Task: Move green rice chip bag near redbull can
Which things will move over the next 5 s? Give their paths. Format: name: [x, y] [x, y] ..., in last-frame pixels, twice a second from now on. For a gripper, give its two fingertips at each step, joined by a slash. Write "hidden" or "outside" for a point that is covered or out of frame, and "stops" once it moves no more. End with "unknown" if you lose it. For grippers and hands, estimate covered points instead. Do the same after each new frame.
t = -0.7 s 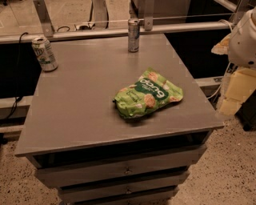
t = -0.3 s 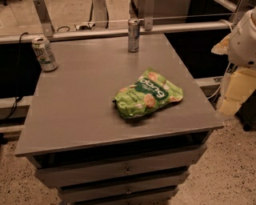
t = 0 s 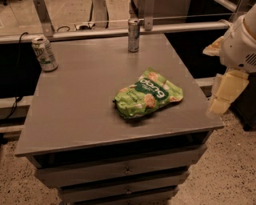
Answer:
green rice chip bag: [147, 95] [147, 95] [147, 95] [147, 95] [147, 95] [146, 95] [149, 91] [154, 86] [159, 81] [161, 65] [160, 53]
robot gripper: [204, 52]/[210, 115] [184, 60]/[188, 118] [170, 66]/[172, 121] [158, 71]/[158, 124] [150, 79]/[146, 122] [148, 84]/[147, 112] [153, 81]/[152, 103] [160, 75]/[158, 95] [166, 68]/[165, 87] [167, 52]/[166, 72] [166, 42]/[166, 60]

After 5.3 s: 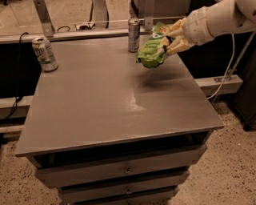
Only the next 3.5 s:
green rice chip bag: [160, 46] [159, 43] [156, 42] [154, 45] [152, 46] [150, 47] [150, 50] [149, 50]
robot gripper: [166, 34]/[166, 52] [164, 33]/[164, 50] [162, 33]/[162, 50] [159, 36]/[159, 51] [157, 36]/[156, 51] [156, 33]/[153, 55] [158, 24]/[151, 65] [168, 15]/[162, 65]

